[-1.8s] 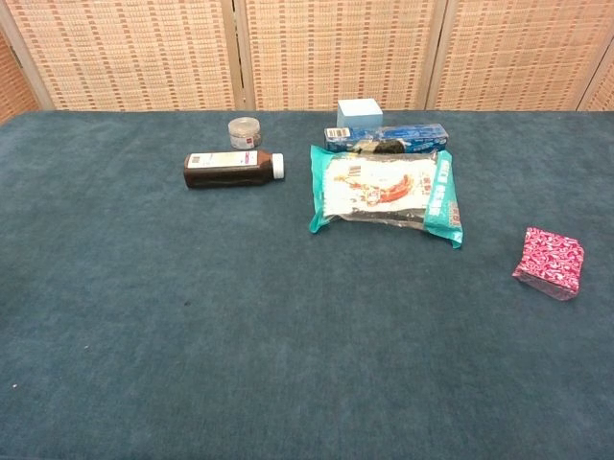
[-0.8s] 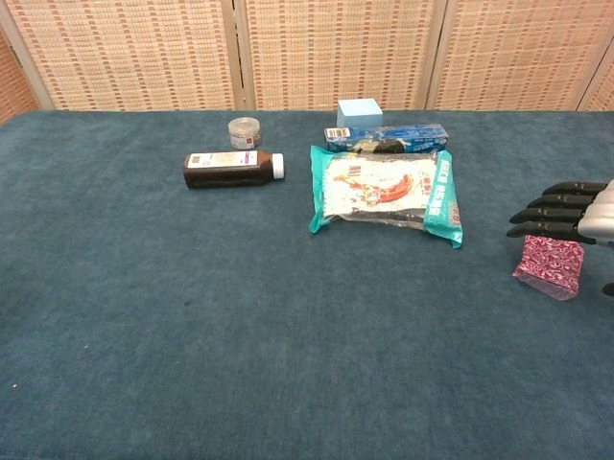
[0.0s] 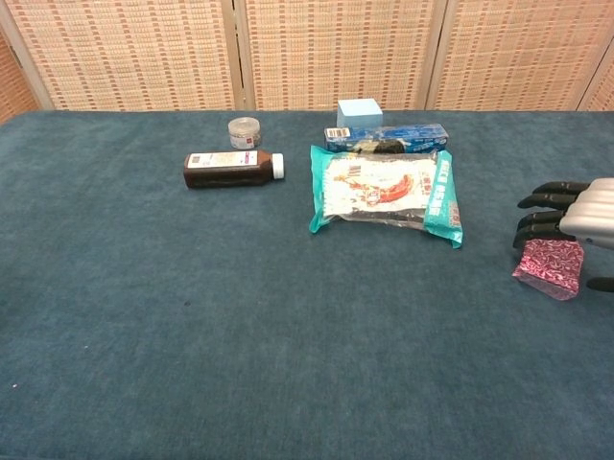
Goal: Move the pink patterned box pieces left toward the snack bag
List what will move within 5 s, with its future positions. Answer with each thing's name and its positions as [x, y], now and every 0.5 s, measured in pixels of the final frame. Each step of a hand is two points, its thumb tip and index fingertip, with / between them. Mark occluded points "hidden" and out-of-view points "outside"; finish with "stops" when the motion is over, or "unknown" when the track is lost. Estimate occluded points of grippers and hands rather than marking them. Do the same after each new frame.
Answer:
pink patterned card stack: [551, 260] [556, 261] [558, 262] [558, 261] [558, 256] [557, 248] [549, 249] [524, 281] [496, 326] stops
five-fingered robot hand: [587, 284]/[514, 246] [583, 280]/[526, 249] [583, 279]/[529, 251] [580, 279]/[530, 251] [578, 273]/[528, 244] [578, 265]/[527, 235] [573, 267]/[519, 235] [553, 299]/[493, 266] [534, 329]/[468, 294] [578, 282]/[483, 223] [612, 282]/[523, 222]

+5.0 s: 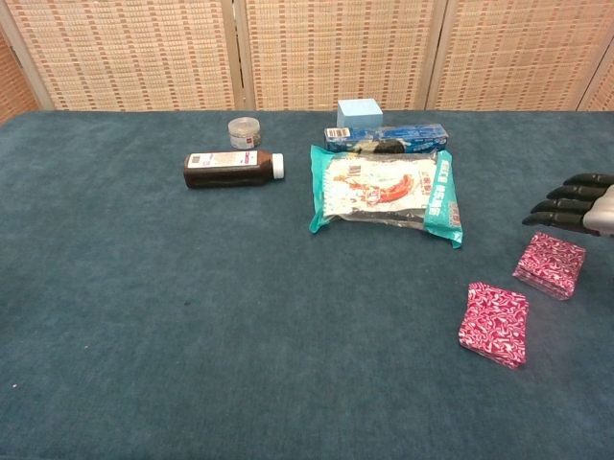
pink patterned card stack: [551, 264] [551, 264] [551, 264] [554, 264] [556, 264] [557, 263] [556, 259] [546, 253] [501, 255] [416, 284] [410, 288]
five-fingered robot hand: [612, 282]/[523, 222] [583, 286]/[507, 236] [579, 285]/[513, 246] [579, 285]/[521, 250] [576, 282]/[527, 253] [574, 282]/[528, 253] [572, 277]/[525, 248] [564, 273]/[516, 241] [520, 275]/[471, 240] [431, 301]/[388, 268] [451, 302]/[369, 239]

